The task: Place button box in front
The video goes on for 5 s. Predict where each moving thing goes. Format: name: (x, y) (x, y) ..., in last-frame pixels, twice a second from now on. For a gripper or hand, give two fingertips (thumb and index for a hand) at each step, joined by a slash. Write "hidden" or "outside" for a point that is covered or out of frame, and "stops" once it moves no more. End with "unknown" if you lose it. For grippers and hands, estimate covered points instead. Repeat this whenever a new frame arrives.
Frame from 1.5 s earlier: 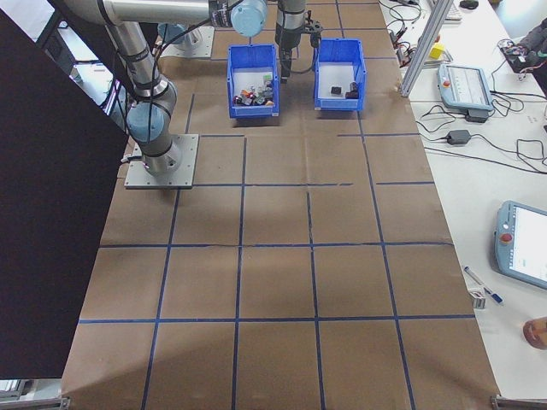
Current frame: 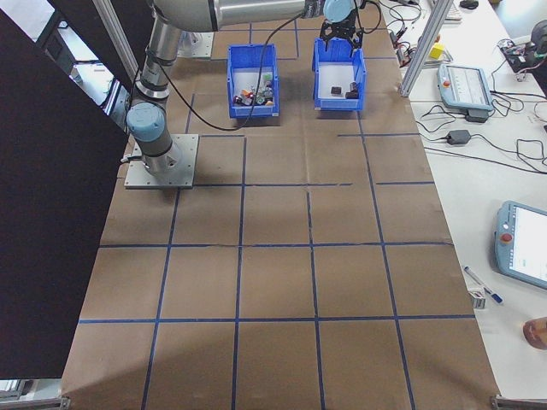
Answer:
blue bin with colored buttons: (253, 80) (253, 80) (253, 80) (253, 80) (253, 80) (253, 80) (264, 72) (280, 65) (307, 60) (324, 59) (329, 66)
blue bin with black parts: (339, 74) (339, 74) (339, 74) (340, 74) (342, 73) (344, 73) (360, 75) (372, 84) (376, 104) (372, 119) (357, 129)
right gripper: (326, 50)/(352, 55) (323, 42)/(348, 43) (312, 50)/(335, 51) (309, 56)/(328, 57) (315, 57)/(326, 57) (320, 57)/(324, 57) (334, 61)/(338, 61) (345, 69)/(348, 69) (348, 86)/(352, 86) (344, 100)/(348, 100) (328, 111)/(332, 111)
left gripper: outside outside (220, 52)/(243, 53) (221, 56)/(243, 57) (223, 64)/(243, 64) (226, 72)/(244, 72) (237, 61)/(246, 61) (253, 52)/(257, 52) (281, 43)/(285, 43) (297, 39)/(304, 39) (297, 43)/(310, 43)

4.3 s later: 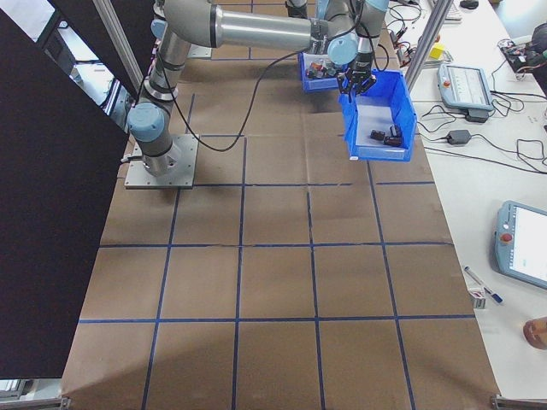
blue bin with colored buttons: (322, 56) (327, 63) (332, 70) (336, 77) stops
blue bin with black parts: (379, 115) (363, 125) (348, 135) (332, 146) (313, 141) (297, 133) (282, 119) (271, 102) (265, 93) (261, 88) (261, 91)
right gripper: (350, 96)/(355, 96) (334, 107)/(339, 107) (318, 118)/(323, 118) (303, 129)/(307, 129) (284, 124)/(288, 124) (269, 116)/(274, 116) (257, 101)/(261, 101) (247, 85)/(251, 85) (240, 78)/(244, 78) (234, 74)/(243, 74) (230, 74)/(250, 73)
left gripper: (297, 38)/(302, 38) (297, 41)/(308, 42) (297, 45)/(313, 45) (297, 48)/(319, 49) (287, 16)/(305, 23) outside outside outside outside outside outside
human hand: outside outside outside outside outside outside outside (509, 48)/(502, 43) (484, 23)/(477, 17) (469, 8)/(462, 3) (469, 8)/(462, 3)

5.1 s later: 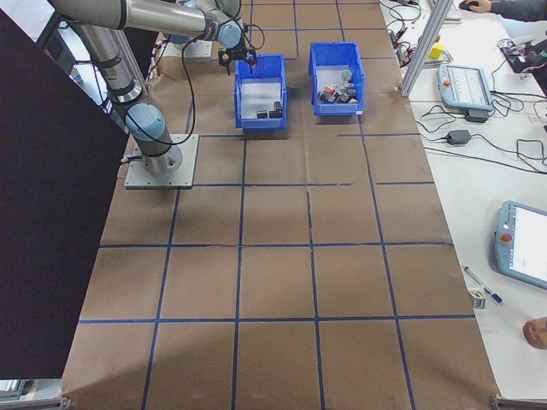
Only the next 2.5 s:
right gripper: (229, 74)/(251, 73) (244, 65)/(267, 67) (259, 60)/(279, 66) (272, 62)/(284, 70) (284, 65)/(289, 75) (293, 67)/(292, 79)

